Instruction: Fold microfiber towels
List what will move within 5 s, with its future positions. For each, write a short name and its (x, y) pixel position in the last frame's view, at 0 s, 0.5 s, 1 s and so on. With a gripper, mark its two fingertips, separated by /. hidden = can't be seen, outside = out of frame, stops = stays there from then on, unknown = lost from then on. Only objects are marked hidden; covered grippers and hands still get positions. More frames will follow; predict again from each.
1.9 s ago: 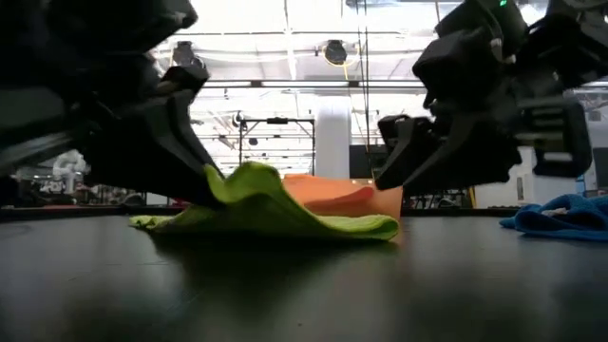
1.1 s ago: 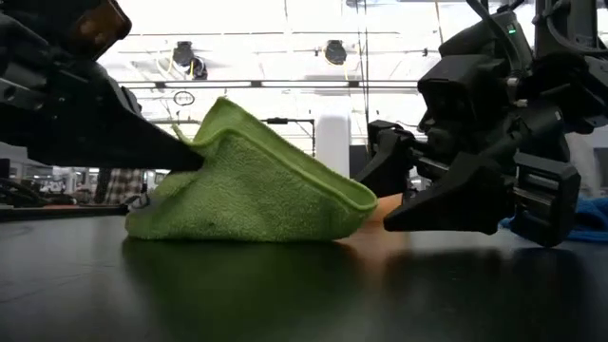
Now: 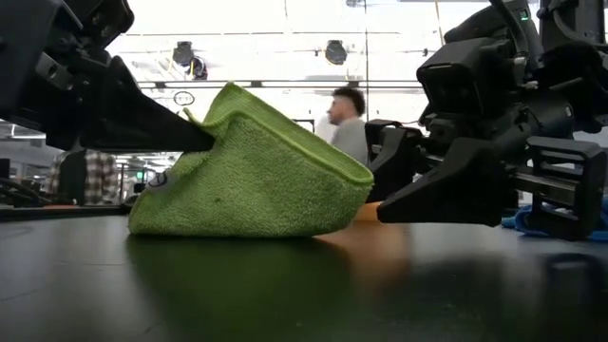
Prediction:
green microfiber towel: (247, 173) (247, 169) (184, 131) (152, 158) (185, 181) (195, 213) (204, 199) (207, 192) (197, 167) (138, 158) (143, 198)
left gripper: (215, 143)/(211, 139) (212, 143)/(209, 138) (132, 41)/(128, 36) (113, 53)/(115, 46) (191, 141)/(190, 135) (215, 197)/(213, 192) (210, 171)/(208, 166) (212, 145)/(210, 140) (183, 105)/(180, 101) (105, 82)/(102, 78) (121, 168)/(118, 162)
right gripper: (377, 214)/(353, 188) (374, 187)/(371, 173) (434, 98)/(396, 97) (358, 114)/(364, 101) (309, 149)/(323, 128) (285, 162)/(287, 137) (316, 195)/(308, 181) (307, 175)/(316, 196) (295, 115)/(308, 128) (252, 116)/(259, 121) (246, 153)/(250, 156)

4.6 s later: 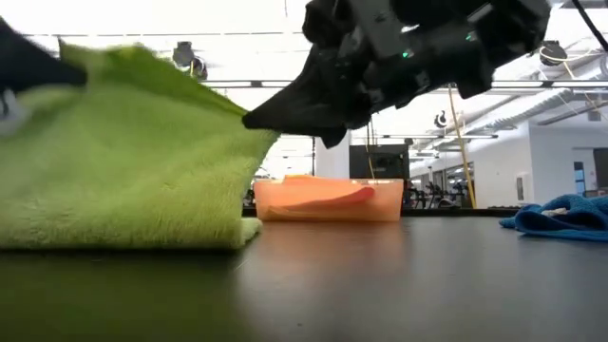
green microfiber towel: (123, 157) (140, 200) (126, 210) (114, 213) (116, 226) stops
left gripper: (87, 79)/(85, 74) (118, 173)/(115, 168) (104, 192)/(101, 185) (87, 178)/(81, 165) (96, 107)/(89, 101) (138, 79)/(99, 110) (177, 116)/(174, 115) (127, 122)/(168, 138) (115, 174)/(157, 182) (86, 210)/(136, 201) (58, 245)/(114, 220)
right gripper: (242, 120)/(247, 123) (243, 157)/(247, 160) (230, 174)/(234, 177) (228, 168)/(235, 176) (223, 157)/(227, 162) (235, 173)/(218, 164) (252, 226)/(228, 194) (256, 234)/(232, 194) (244, 234)/(221, 196) (232, 238)/(211, 200) (219, 242)/(201, 205)

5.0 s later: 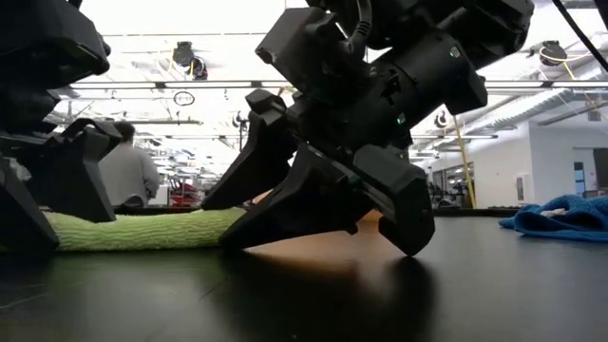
green microfiber towel: (114, 229) (114, 228) (114, 224) (119, 213) (145, 194) (171, 175) (181, 163) (207, 156) (263, 156) (318, 155) (337, 162)
left gripper: (58, 245)/(114, 220) (56, 246)/(111, 220) (66, 243)/(101, 217) (110, 223)/(110, 200) (154, 179)/(147, 162) (198, 135)/(184, 124) (191, 116)/(180, 105) (180, 106)/(172, 96) (181, 102)/(175, 94) (182, 97)/(178, 92) (186, 98)/(182, 94)
right gripper: (219, 242)/(201, 205) (221, 237)/(207, 200) (220, 225)/(208, 189) (221, 184)/(211, 157) (221, 164)/(220, 137) (222, 144)/(229, 118) (226, 125)/(237, 105) (244, 114)/(258, 100) (285, 114)/(296, 104) (327, 115)/(334, 108) (340, 130)/(347, 125)

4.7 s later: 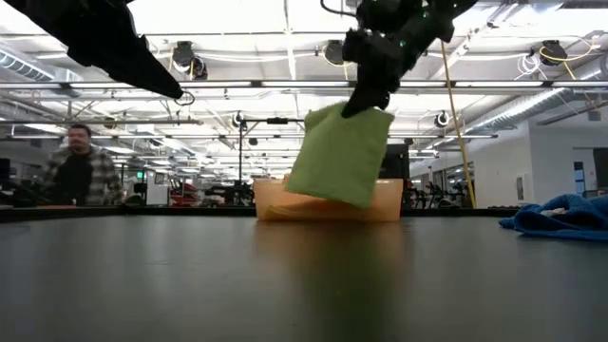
green microfiber towel: (340, 155) (335, 166) (331, 178) (332, 180) (333, 183) stops
left gripper: (182, 95)/(179, 91) (188, 100)/(184, 95) (194, 105)/(190, 100) (196, 105)/(192, 100) (198, 104)/(194, 100) (198, 104)/(195, 99) (199, 104)/(195, 99) (207, 100)/(205, 93) (227, 92)/(229, 80) (246, 84)/(254, 66) (250, 82)/(258, 64)
right gripper: (343, 115)/(350, 110) (337, 141)/(345, 135) (332, 166)/(340, 161) (330, 147)/(337, 143) (331, 136)/(335, 132) (342, 155)/(341, 149) (353, 174)/(346, 166) (365, 170)/(358, 162) (380, 134)/(378, 127) (394, 97)/(399, 91) (430, 134)/(433, 128)

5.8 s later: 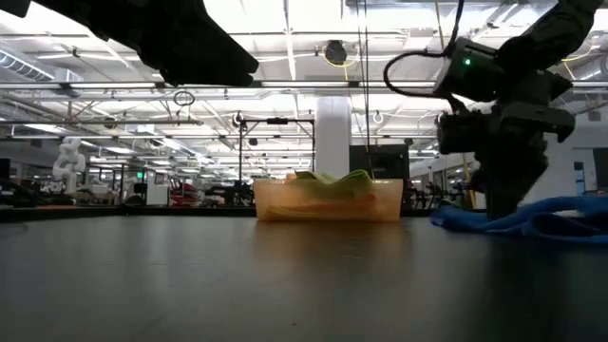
blue microfiber towel: (537, 220) (456, 171) (420, 165) (414, 166) (414, 166) (412, 164) (386, 163) (264, 169) (143, 176) (195, 185) (195, 185)
left gripper: (252, 82)/(258, 65) (252, 82)/(257, 66) (287, 120)/(285, 101) (291, 174)/(294, 171) (292, 179)/(292, 174) (286, 150)/(286, 145) (278, 122)/(278, 117) (256, 98)/(257, 94) (235, 74)/(237, 71) (242, 93)/(245, 89) (235, 99)/(237, 95)
right gripper: (496, 222)/(492, 217) (427, 103)/(410, 90) (399, 89)/(388, 77) (395, 90)/(385, 79) (395, 90)/(385, 79) (393, 88)/(384, 77) (383, 87)/(380, 80) (339, 92)/(360, 103) (295, 96)/(340, 125) (201, 181)/(228, 188) (243, 175)/(255, 185)

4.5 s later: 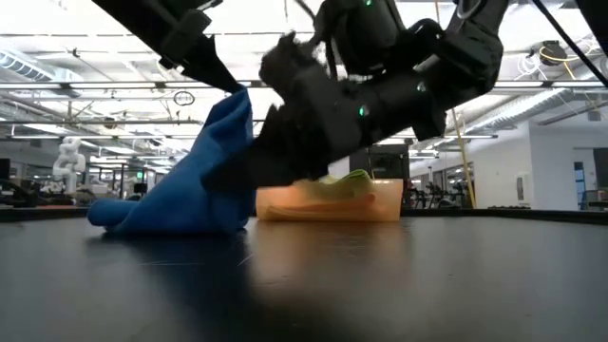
blue microfiber towel: (195, 185) (195, 185) (195, 185) (196, 185) (220, 163) (262, 125) (279, 100) (199, 126) (119, 152) (125, 152) (128, 152)
left gripper: (242, 93)/(245, 89) (235, 99)/(237, 95) (235, 99)/(237, 95) (235, 99)/(237, 95) outside outside outside outside (176, 0)/(181, 0) (181, 0)/(185, 0) (183, 0)/(188, 0)
right gripper: (201, 181)/(228, 188) (243, 175)/(255, 185) (240, 184)/(248, 191) (236, 193)/(242, 196) outside outside outside outside (258, 146)/(261, 168) (222, 154)/(226, 184) (199, 176)/(208, 206)

